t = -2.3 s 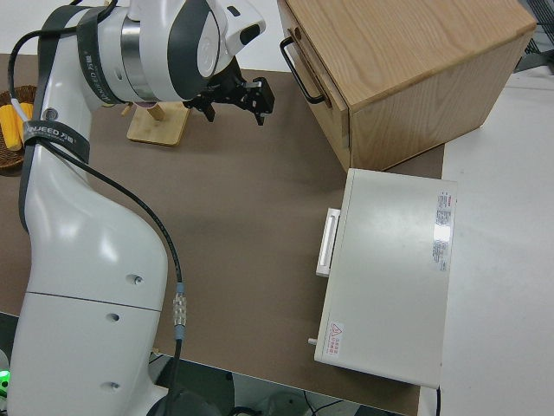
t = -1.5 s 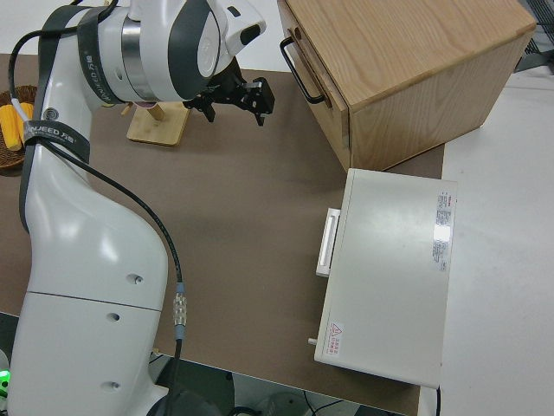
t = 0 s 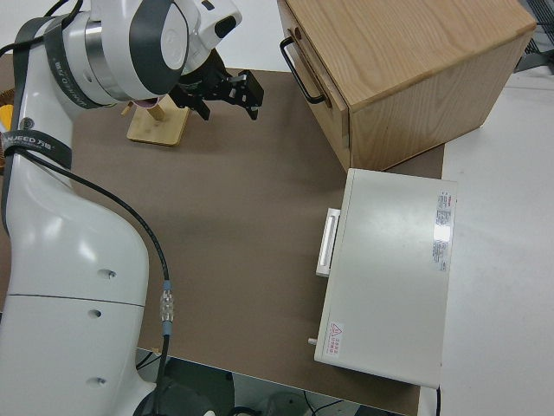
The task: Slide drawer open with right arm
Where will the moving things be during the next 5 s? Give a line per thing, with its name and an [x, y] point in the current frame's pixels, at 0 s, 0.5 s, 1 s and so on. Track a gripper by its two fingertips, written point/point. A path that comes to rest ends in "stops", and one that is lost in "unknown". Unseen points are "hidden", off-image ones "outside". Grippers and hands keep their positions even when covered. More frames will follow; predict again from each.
wooden drawer with black handle: [375, 50] [375, 50] [375, 50] [375, 50] [375, 50] [375, 50] [375, 50] [375, 50] [375, 50] [369, 53] [350, 61]
black robot gripper: [207, 119]/[255, 119] [214, 98]/[243, 112] [220, 77]/[231, 105] [234, 61]/[234, 98] [260, 56]/[265, 91] [282, 53]/[289, 81] [300, 52]/[304, 68] [302, 52]/[306, 66] [302, 53]/[306, 64] [295, 57]/[298, 64] [275, 66]/[278, 73]

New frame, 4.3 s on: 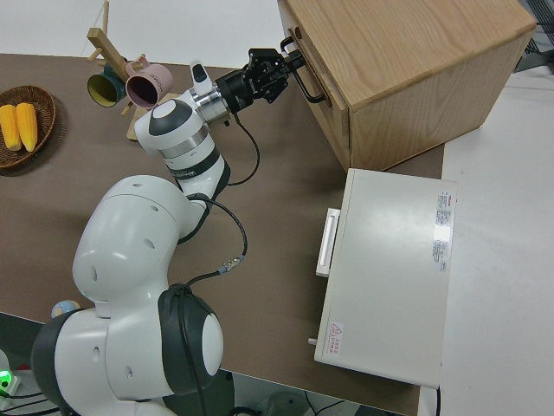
wooden drawer with black handle: [375, 50] [357, 58] [338, 66] [316, 75] [297, 82] [281, 89] [268, 94] [262, 97] stops
small green carton: hidden hidden [308, 94] [288, 102] [270, 111] [253, 118] [240, 124] [234, 126] stops
black robot gripper: [301, 55]/[305, 62] [282, 63]/[285, 70] [262, 72]/[265, 79] [240, 82]/[242, 88] [221, 90]/[224, 97] [204, 96]/[207, 104] [191, 102]/[193, 110] [185, 106]/[187, 112] [177, 103]/[183, 117] [170, 100]/[178, 121] [162, 97]/[173, 125]

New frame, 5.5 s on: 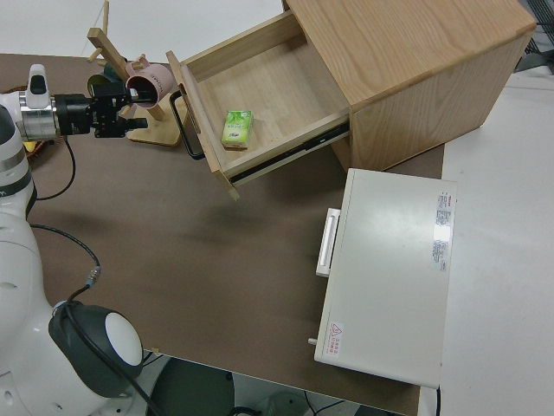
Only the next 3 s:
black robot gripper: [151, 96]/[146, 123] [158, 101]/[171, 117] [165, 106]/[195, 111] [175, 111]/[221, 107] [222, 132]/[271, 133] [227, 135]/[275, 139] [229, 137]/[278, 143]

